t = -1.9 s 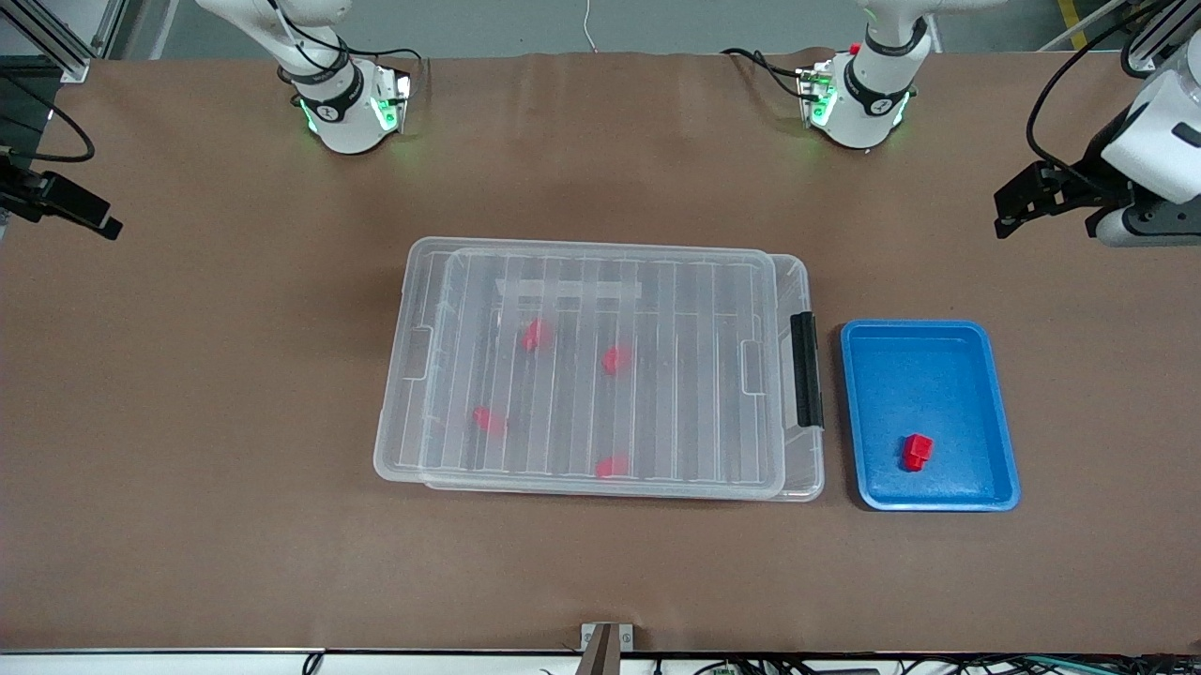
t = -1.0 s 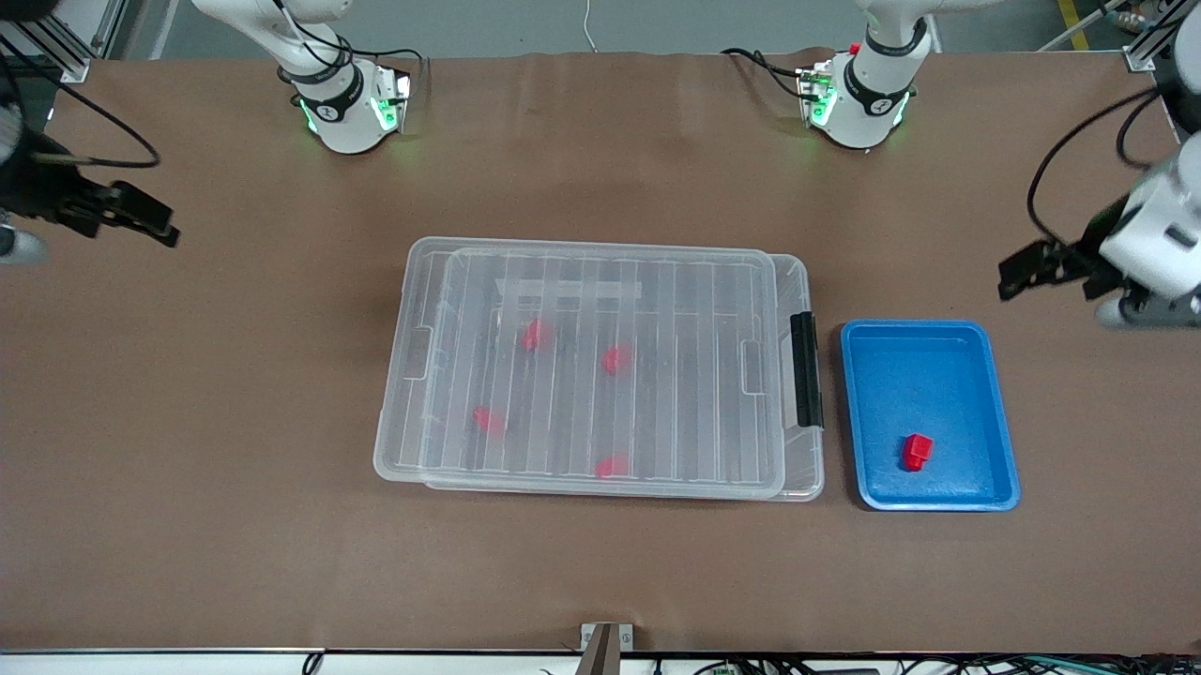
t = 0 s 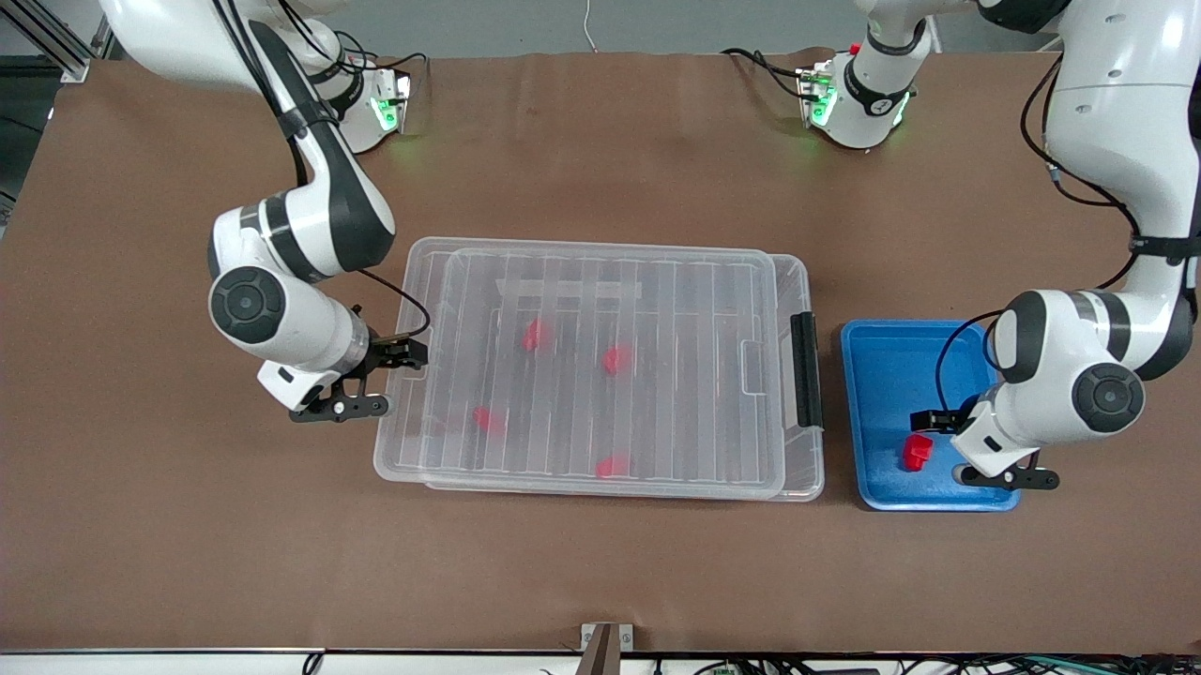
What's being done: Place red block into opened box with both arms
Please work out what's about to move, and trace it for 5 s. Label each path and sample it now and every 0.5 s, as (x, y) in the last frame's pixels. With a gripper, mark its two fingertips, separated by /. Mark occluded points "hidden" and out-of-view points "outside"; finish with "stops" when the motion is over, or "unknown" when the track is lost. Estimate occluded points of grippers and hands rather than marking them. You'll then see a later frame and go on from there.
clear plastic box lid: (582, 367) (582, 367) (582, 367) (553, 366) (528, 365) (506, 364) (485, 362) stops
robot's left gripper: (920, 426)/(975, 428) (897, 429)/(944, 430) (893, 438)/(934, 441) (892, 444)/(929, 447) (909, 453)/(929, 455) (910, 405)/(933, 409) (770, 337)/(794, 336) (703, 334)/(724, 332) (701, 352)/(720, 351) (695, 373)/(714, 372) (700, 385)/(736, 385)
robot's right gripper: (358, 369)/(415, 363) (355, 373)/(411, 368) (352, 372)/(409, 367) (325, 372)/(383, 368) (277, 368)/(337, 366) (238, 369)/(298, 365) (175, 347)/(245, 348) (72, 242)/(149, 251) (44, 242)/(118, 255) (11, 237)/(90, 247) (12, 238)/(90, 247)

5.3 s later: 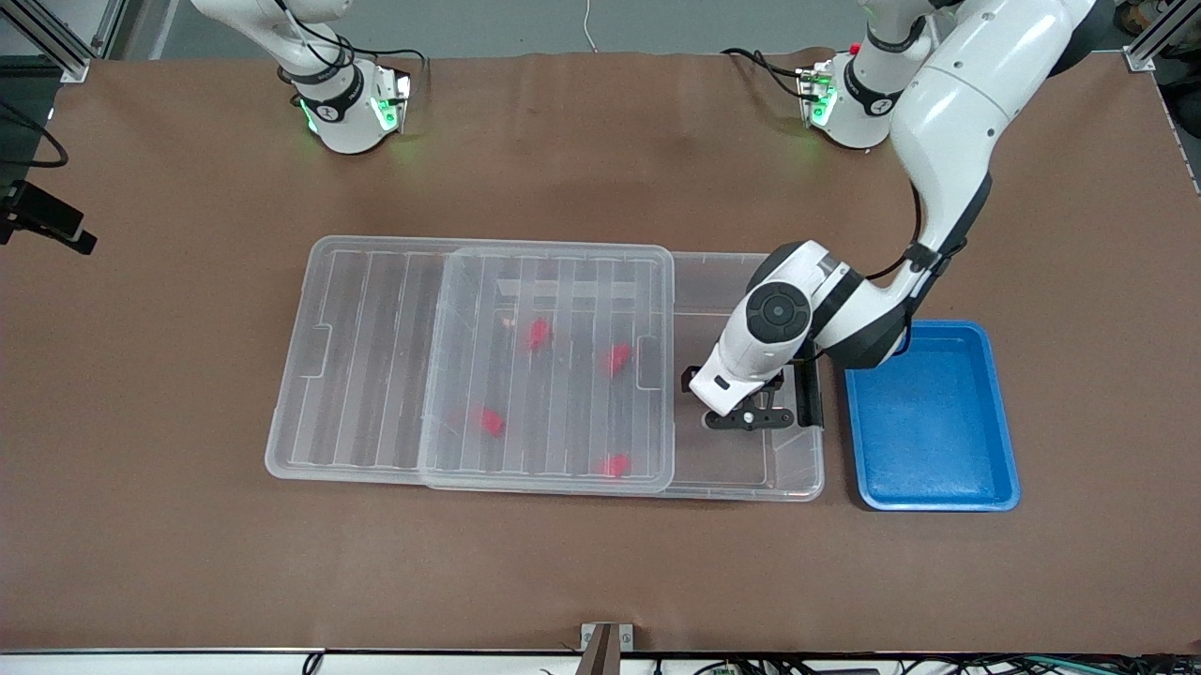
clear plastic box lid: (477, 362) (477, 362) (477, 362) (477, 362) (489, 363) (522, 365) (560, 366) (588, 368) stops
robot's left gripper: (698, 390)/(749, 388) (719, 376)/(779, 372) (861, 346)/(935, 343) (950, 316)/(1033, 317) (1021, 253)/(1106, 247) (994, 206)/(1077, 203) (1003, 210)/(1085, 207) (1000, 213)/(1082, 210) stops
robot's right gripper: (12, 238)/(90, 247) (13, 239)/(91, 247) (108, 309)/(161, 300) (254, 359)/(256, 358) (290, 353)/(290, 352) (333, 350)/(333, 349) (378, 356)/(379, 355) (400, 360)/(401, 360) (378, 360)/(383, 359) (203, 313)/(243, 316) (59, 217)/(128, 227)

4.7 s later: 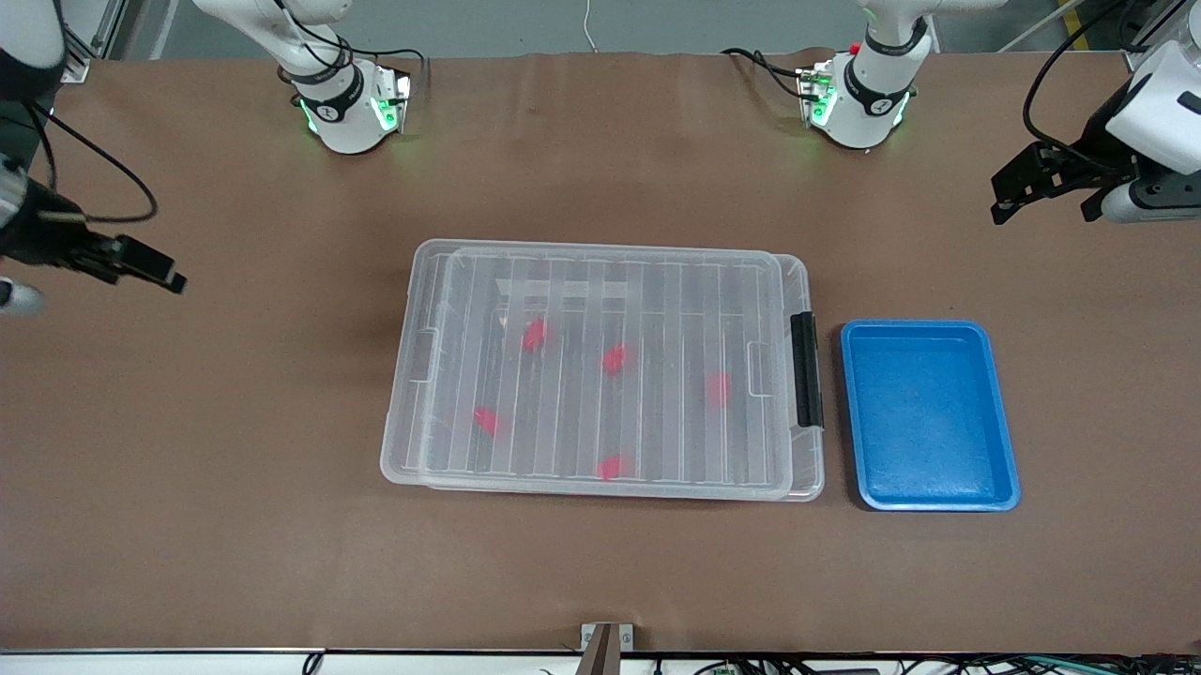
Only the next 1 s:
robot's right gripper: (126, 281)/(184, 288) outside/(69, 198) (28, 223)/(104, 235)

